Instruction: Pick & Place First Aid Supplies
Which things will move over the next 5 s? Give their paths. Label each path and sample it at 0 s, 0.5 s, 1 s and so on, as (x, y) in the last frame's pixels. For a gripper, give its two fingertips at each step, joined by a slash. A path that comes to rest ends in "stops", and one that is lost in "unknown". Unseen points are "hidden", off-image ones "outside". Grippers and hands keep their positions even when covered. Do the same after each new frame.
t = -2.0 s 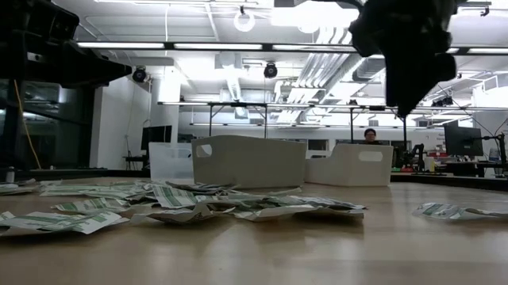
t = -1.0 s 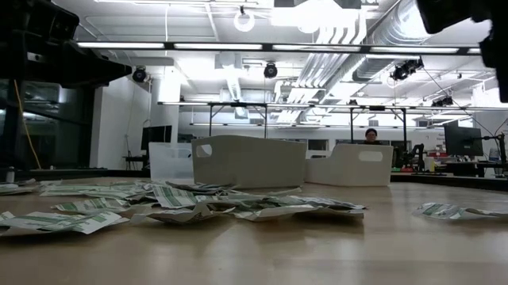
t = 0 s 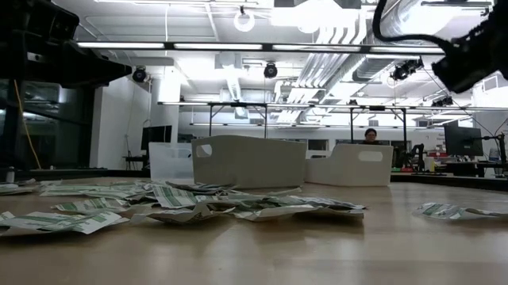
green and white bandage packet: hidden hidden hidden hidden hidden hidden hidden (485, 156) (439, 131) (394, 107) (345, 108)
robot's right gripper: outside outside outside outside outside outside outside (497, 161)/(497, 161) (453, 127)/(453, 127) (390, 105)/(389, 105) (336, 94)/(336, 94)

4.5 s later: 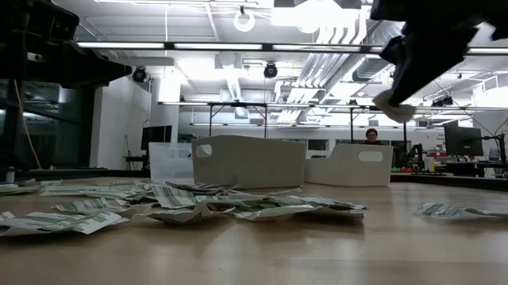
green and white bandage packet: (394, 107) (345, 108) (296, 108) (261, 119) hidden hidden hidden hidden hidden hidden hidden
robot's right gripper: (390, 105)/(389, 105) (336, 94)/(336, 94) (290, 105)/(290, 105) (256, 117)/(256, 117) (255, 139)/(255, 139) (267, 149)/(267, 149) (261, 142)/(270, 144) (279, 113)/(288, 115) (285, 81)/(293, 86) (296, 45)/(304, 56) (365, 72)/(388, 76)

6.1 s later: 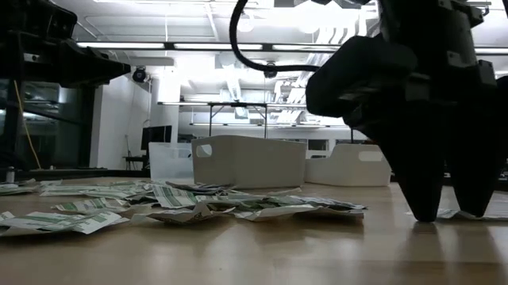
green and white bandage packet: (460, 214) (463, 210) (412, 153) (329, 102) (285, 110) (261, 124) (250, 134) hidden hidden hidden hidden
robot's right gripper: (421, 229)/(465, 226) (456, 247)/(471, 245) (436, 184)/(436, 185) (322, 98)/(322, 98) (274, 109)/(274, 109) (257, 119)/(257, 119) (250, 141)/(250, 141) (247, 141)/(253, 142) (249, 135)/(267, 139) (324, 114)/(344, 113) (373, 117)/(397, 115)

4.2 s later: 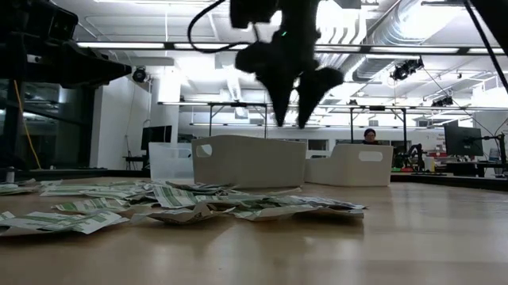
robot's right gripper: (281, 127)/(299, 129) (340, 110)/(362, 108) (410, 132)/(440, 131) outside outside outside outside outside outside (360, 138)/(360, 138) (303, 107)/(303, 107)

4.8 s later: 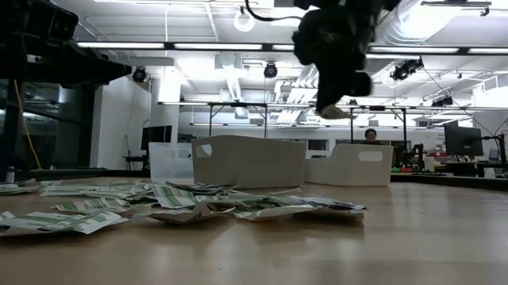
green and white bandage packet: (334, 112) (304, 119) (274, 125) hidden hidden hidden hidden hidden hidden hidden hidden
robot's right gripper: (318, 113)/(318, 113) (274, 115)/(274, 115) (265, 120)/(265, 120) (263, 139)/(264, 139) (268, 141)/(272, 138) (282, 122)/(289, 121) (315, 96)/(323, 98) (367, 101)/(379, 103) (430, 87)/(451, 90) outside outside

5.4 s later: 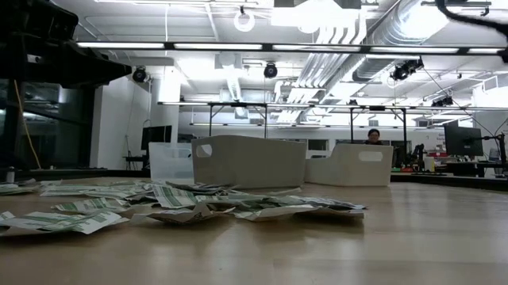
robot's right gripper: outside outside outside outside outside (416, 153)/(416, 153) (321, 22)/(321, 22) outside outside outside outside

